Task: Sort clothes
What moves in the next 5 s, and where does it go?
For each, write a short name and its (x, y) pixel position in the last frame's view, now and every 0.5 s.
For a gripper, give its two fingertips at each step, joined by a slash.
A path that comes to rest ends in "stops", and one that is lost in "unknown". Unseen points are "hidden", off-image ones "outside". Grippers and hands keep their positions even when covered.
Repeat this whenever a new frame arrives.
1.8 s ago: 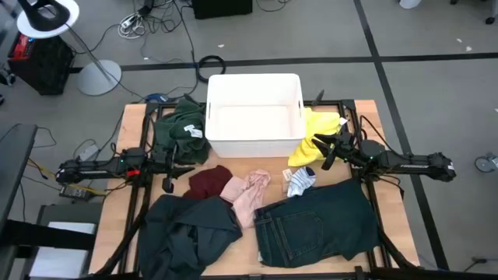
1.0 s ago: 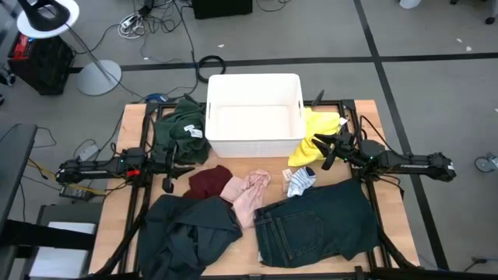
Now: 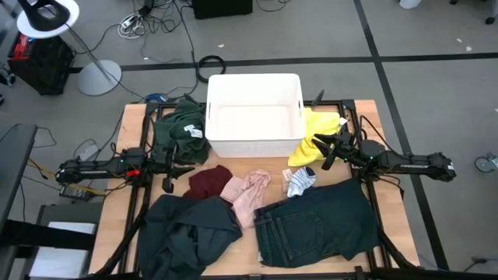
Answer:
robot's right gripper: (312, 139)/(314, 135) (312, 139)/(314, 135) (312, 139)/(314, 135) (312, 139)/(314, 135) (312, 139)/(314, 135) (312, 139)/(314, 135) (312, 139)/(314, 135) (312, 139)/(314, 134) (312, 138)/(315, 134) (316, 133)/(319, 128) (327, 126)/(329, 123)

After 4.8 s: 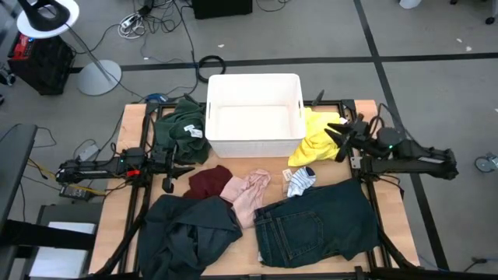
pink garment: (246, 196) (246, 196) (246, 196) (246, 196) (246, 196) (246, 196) (246, 196) (247, 194) (252, 179) (264, 149) (271, 108)
robot's right gripper: (324, 129)/(327, 124) (321, 129)/(321, 127) (303, 143)/(303, 142) (288, 171)/(288, 170) (265, 190)/(265, 183) (249, 198)/(248, 190) (250, 197)/(250, 190) (250, 192)/(250, 192) (254, 169)/(254, 169) (268, 134)/(268, 134) (272, 92)/(272, 92)

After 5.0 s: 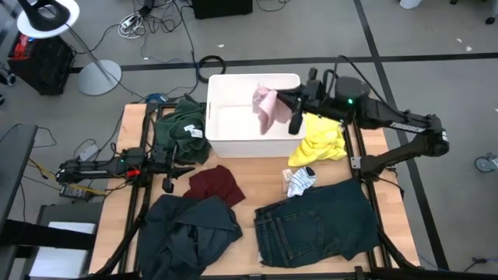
pink garment: (271, 108) (254, 105) (256, 121) (257, 125) stops
blue and white striped sock: (301, 181) (301, 181) (301, 181) (301, 181) (301, 181) (301, 181) (301, 181) (301, 181) (301, 179) (299, 171) (297, 162)
robot's right gripper: (272, 92)/(272, 92) (258, 91)/(258, 91) (258, 111)/(259, 110) (263, 105)/(267, 102) (283, 121)/(288, 118) (304, 158)/(311, 153) (299, 181)/(305, 177) (294, 184)/(303, 179) (296, 186)/(306, 181) (299, 183)/(300, 183) (306, 169)/(306, 169)

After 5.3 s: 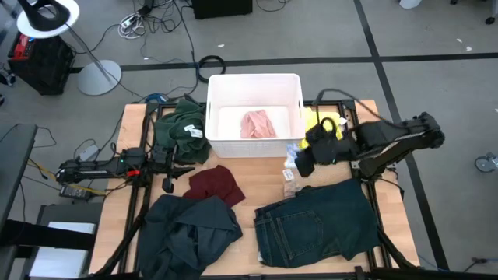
blue and white striped sock: (296, 156) (274, 121) (263, 121) (261, 131) stops
robot's right gripper: (298, 152)/(298, 152) (278, 119)/(278, 119) (266, 117)/(267, 116) (262, 116)/(265, 113) (272, 123)/(276, 117) (298, 161)/(298, 152) (290, 188)/(289, 178) (282, 205)/(279, 196) (282, 214)/(278, 200) (284, 218)/(282, 212) (286, 208)/(286, 206)

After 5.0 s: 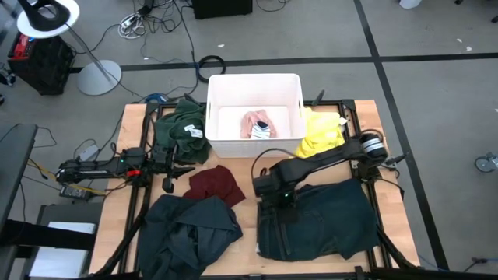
dark blue jeans: (317, 222) (314, 217) (297, 206) (273, 166) (251, 111) (271, 139) (280, 156) (279, 159) stops
robot's right gripper: (286, 208)/(286, 206) (285, 207)/(285, 205) (277, 192)/(277, 190) (262, 141)/(262, 139) (267, 40)/(268, 38) (269, 60)/(270, 58) (257, 92)/(258, 89) (260, 106)/(263, 101) (288, 108)/(291, 102) (322, 139)/(327, 135) (332, 183)/(343, 175)

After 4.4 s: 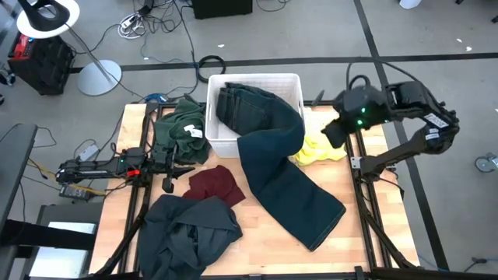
dark blue jeans: (278, 159) (278, 159) (278, 159) (276, 160) (271, 162) (269, 163) (269, 163) (264, 165) (262, 160) (263, 141) (262, 115)
robot's right gripper: (321, 133)/(326, 128) (329, 176)/(339, 169) (321, 199)/(333, 190) (318, 202)/(326, 197) (306, 203)/(307, 203) (305, 205)/(308, 203) (305, 208)/(314, 203) (290, 222)/(294, 218) (273, 209)/(273, 209) (259, 170)/(259, 170) (269, 86)/(269, 86)

